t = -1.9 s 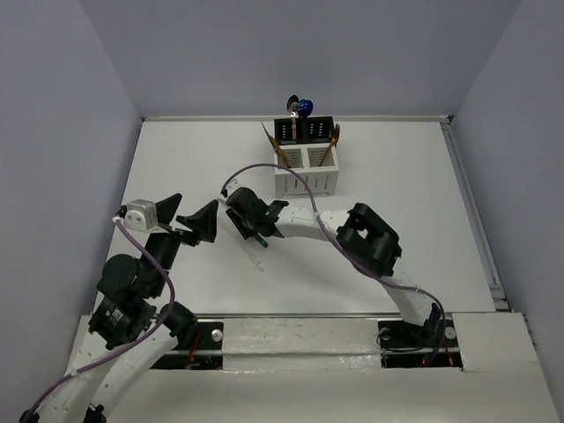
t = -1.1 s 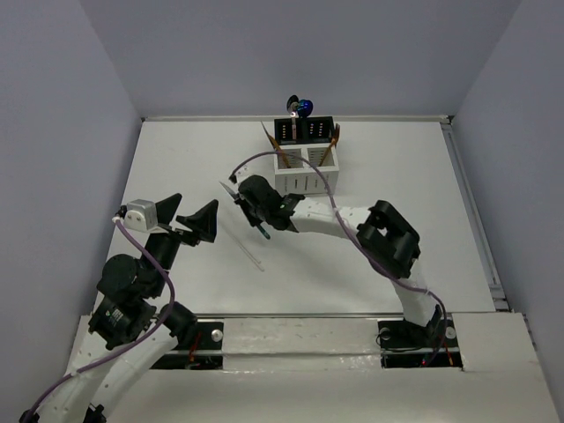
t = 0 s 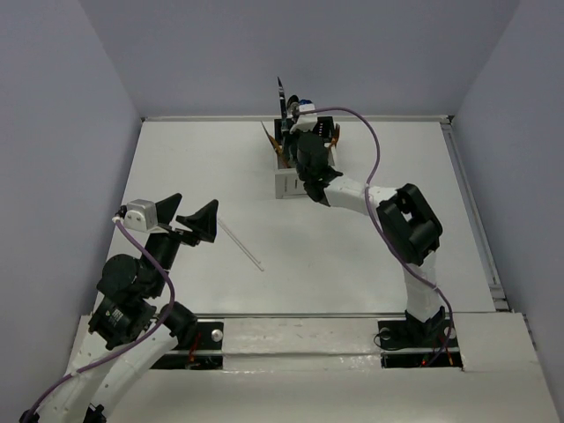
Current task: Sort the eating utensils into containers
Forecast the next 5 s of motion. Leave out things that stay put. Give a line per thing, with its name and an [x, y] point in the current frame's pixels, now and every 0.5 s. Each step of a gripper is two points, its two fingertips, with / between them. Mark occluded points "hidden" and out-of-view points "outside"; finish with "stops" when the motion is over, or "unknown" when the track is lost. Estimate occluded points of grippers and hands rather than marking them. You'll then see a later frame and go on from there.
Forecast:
knife with teal handle: [284, 119] [286, 135] stops
right gripper: [284, 148]/[289, 146] [288, 161]/[293, 160] [289, 159]/[299, 153] [263, 230]/[256, 216] [253, 239]/[245, 225] [244, 248]/[241, 236] [244, 247]/[244, 239] [243, 246]/[248, 241] [249, 243]/[254, 238] [247, 239]/[252, 235] [245, 236]/[250, 232]

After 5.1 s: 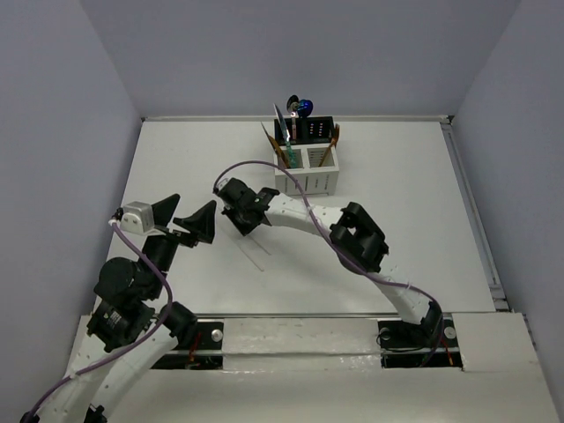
white chopstick: [248, 233] [246, 186] [283, 126] [318, 88] [316, 98] [308, 118] stops
white chopstick: [241, 247] [241, 247] [241, 247] [241, 247] [241, 247] [241, 247] [241, 247] [241, 247] [241, 245] [248, 233] [271, 181]
right gripper: [244, 235]/[249, 232] [249, 197]/[254, 193] [284, 145]/[288, 143] [316, 109]/[320, 109] [315, 116]/[320, 116] [314, 115]/[323, 108] [271, 194]/[266, 179] [243, 246]/[228, 226] [242, 250]/[234, 237] [250, 240]/[253, 235] [274, 194]/[279, 192]

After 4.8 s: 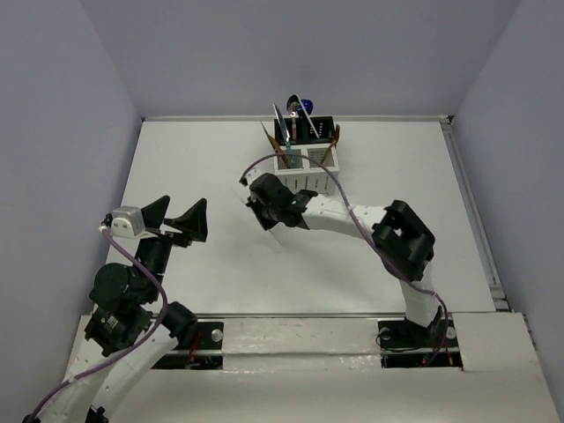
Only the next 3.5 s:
white chopstick: [257, 218] [293, 126] [315, 91] [319, 95] [313, 112] [310, 116] stops
right gripper: [262, 226]/[266, 224] [292, 144]/[297, 144] [312, 112]/[317, 112] [317, 116]/[322, 116] [313, 118]/[323, 116] [317, 108]/[326, 100] [356, 149]/[364, 146] [376, 210]/[370, 179]

